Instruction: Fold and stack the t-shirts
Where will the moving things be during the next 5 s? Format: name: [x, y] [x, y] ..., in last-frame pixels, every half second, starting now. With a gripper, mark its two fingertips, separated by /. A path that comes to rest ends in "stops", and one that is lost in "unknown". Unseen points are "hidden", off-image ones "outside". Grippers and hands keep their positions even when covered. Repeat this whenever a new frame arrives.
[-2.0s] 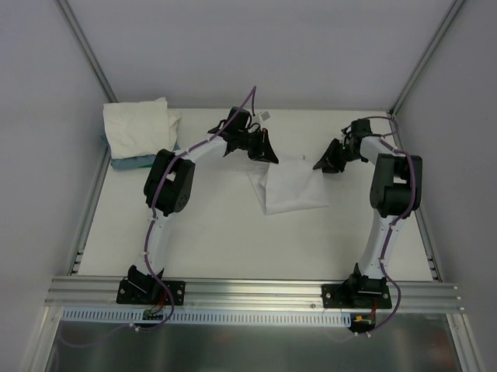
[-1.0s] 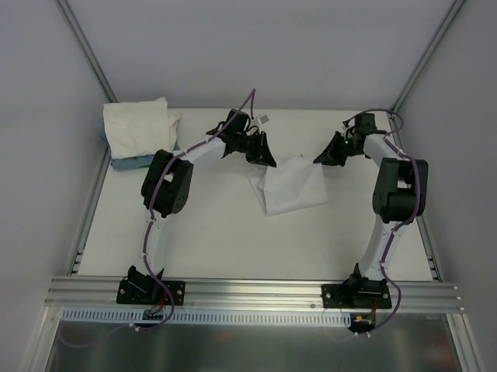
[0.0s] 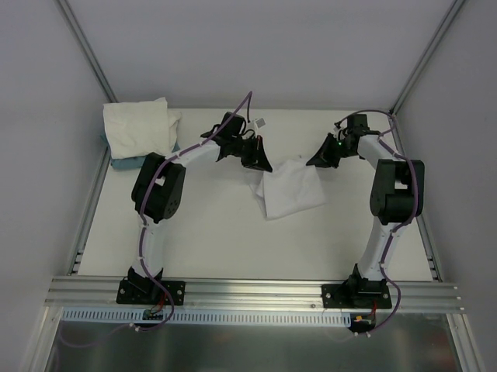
white t-shirt: [289, 188] [286, 189] [283, 188] [282, 191] stops
robot's left gripper: [272, 170]/[272, 170] [267, 171]/[268, 171] [263, 168]/[263, 168] [259, 175]/[259, 175] [241, 181]/[261, 181] [242, 163]/[262, 162] [226, 205]/[241, 194] [242, 201]/[256, 190] [245, 199]/[258, 188] [254, 196]/[268, 186] [254, 197]/[269, 187]
robot's right gripper: [307, 165]/[307, 165] [301, 165]/[301, 165] [300, 164]/[300, 164] [295, 164]/[295, 164] [286, 163]/[301, 176] [317, 145]/[334, 158] [310, 172]/[327, 185] [292, 174]/[309, 186] [274, 186]/[290, 198] [273, 181]/[289, 193] [273, 181]/[289, 193]

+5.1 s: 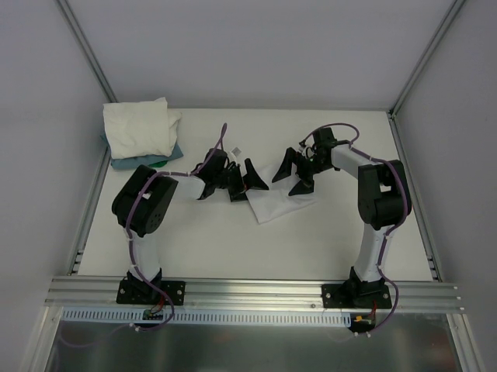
white t-shirt: [279, 191] [279, 191] [279, 191] [281, 192] [281, 193] [270, 189] [251, 187] [232, 174] [218, 157] [206, 142] [193, 128]
robot's left gripper: [253, 198]/[268, 188] [245, 207]/[261, 199] [256, 204]/[270, 195] [260, 202]/[271, 193] [266, 201]/[266, 201] [251, 196]/[252, 196] [230, 190]/[231, 191] [213, 169]/[214, 169] [200, 149]/[200, 150] [185, 138]/[186, 138] [179, 117]/[180, 117]
robot's right gripper: [273, 181]/[289, 194] [273, 183]/[289, 195] [274, 184]/[290, 196] [275, 187]/[292, 199] [276, 188]/[293, 199] [278, 183]/[295, 194] [281, 178]/[298, 190] [285, 175]/[301, 186] [289, 175]/[306, 187] [294, 177]/[311, 189] [294, 178]/[311, 191]

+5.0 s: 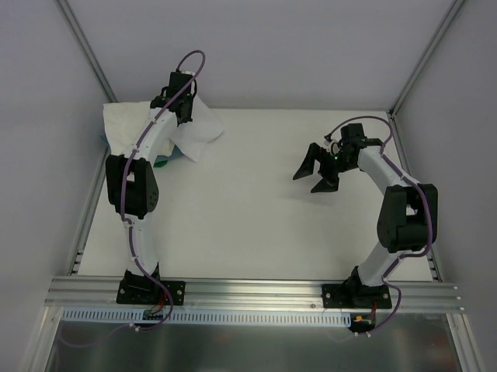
white t-shirt: [194, 128] [179, 124] [164, 120] [145, 118] [134, 119] [130, 123] [130, 125] [130, 124] [129, 121] stops
robot's left gripper: [179, 117]/[180, 117] [151, 115]/[152, 115] [140, 108]/[141, 108] [118, 106]/[119, 106] [105, 109]/[106, 109] [125, 119]/[126, 119] [121, 120]/[122, 120] [113, 117]/[114, 116] [88, 108]/[114, 100] [100, 104]/[127, 96] [128, 131]/[153, 122]
robot's right gripper: [294, 178]/[311, 191] [294, 179]/[311, 191] [294, 179]/[311, 192] [294, 180]/[311, 192] [295, 183]/[312, 195] [295, 185]/[313, 198] [294, 185]/[313, 197] [289, 186]/[308, 197] [286, 184]/[306, 195] [283, 186]/[303, 197] [280, 193]/[299, 205]

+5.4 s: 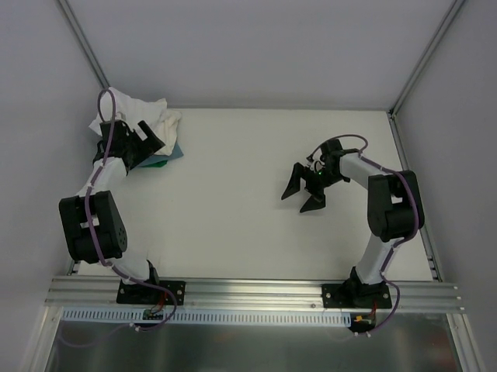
white t-shirt: [127, 119] [127, 119] [127, 119] [127, 119] [127, 119] [127, 119] [127, 119] [131, 121] [136, 124] stops
robot's left gripper: [144, 157]/[163, 143] [139, 153]/[154, 136] [132, 148]/[147, 131] [137, 157]/[151, 140] [141, 157]/[150, 145] [146, 144]/[147, 144] [147, 142]/[147, 142] [165, 132]/[165, 132] [172, 136]/[184, 119] [148, 129]/[162, 111] [142, 158]/[154, 137]

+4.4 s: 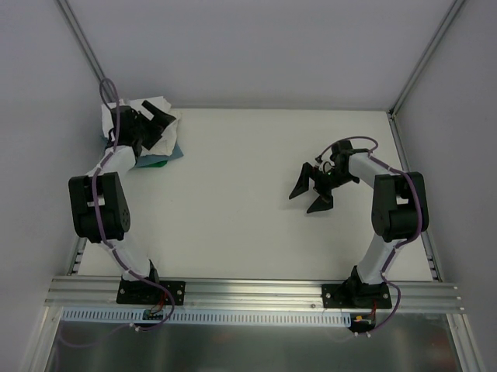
robot's left gripper: [160, 135]/[173, 117] [135, 139]/[149, 119] [148, 145]/[160, 125] [154, 126]/[163, 107] [155, 129]/[162, 110] [133, 80]/[140, 62] [145, 113]/[151, 95] [141, 113]/[146, 95] [138, 82]/[158, 74] [126, 161]/[157, 157] [130, 166]/[161, 168]
robot's right gripper: [290, 198]/[307, 211] [287, 195]/[302, 209] [289, 199]/[304, 212] [290, 196]/[306, 209] [292, 189]/[310, 202] [292, 189]/[309, 202] [293, 194]/[311, 208] [294, 197]/[313, 210] [294, 187]/[313, 196] [300, 178]/[324, 179] [321, 169]/[350, 169]

